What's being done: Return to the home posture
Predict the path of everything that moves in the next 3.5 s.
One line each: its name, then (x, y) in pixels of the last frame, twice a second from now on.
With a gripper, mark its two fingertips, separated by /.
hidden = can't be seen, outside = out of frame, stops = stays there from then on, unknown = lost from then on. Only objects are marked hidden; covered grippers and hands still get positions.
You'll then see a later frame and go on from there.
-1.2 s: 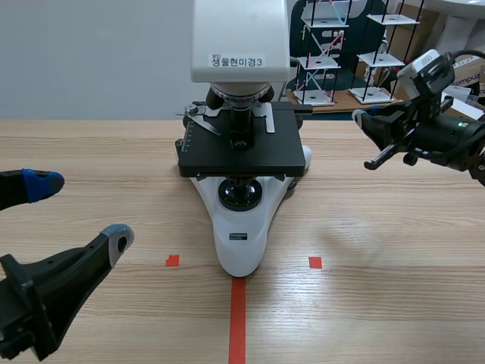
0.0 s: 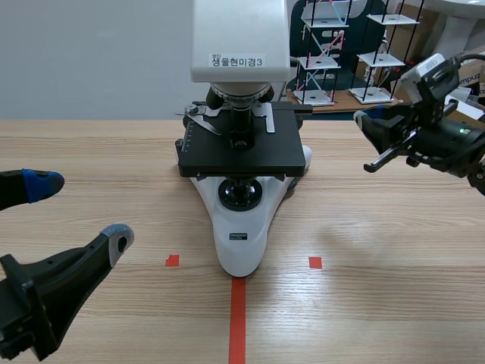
right gripper: (371, 113)/(358, 116) (398, 132)/(364, 152) (426, 150)/(370, 187) (434, 167)/(371, 213) (431, 182)/(368, 231) (430, 188)/(368, 239) stops

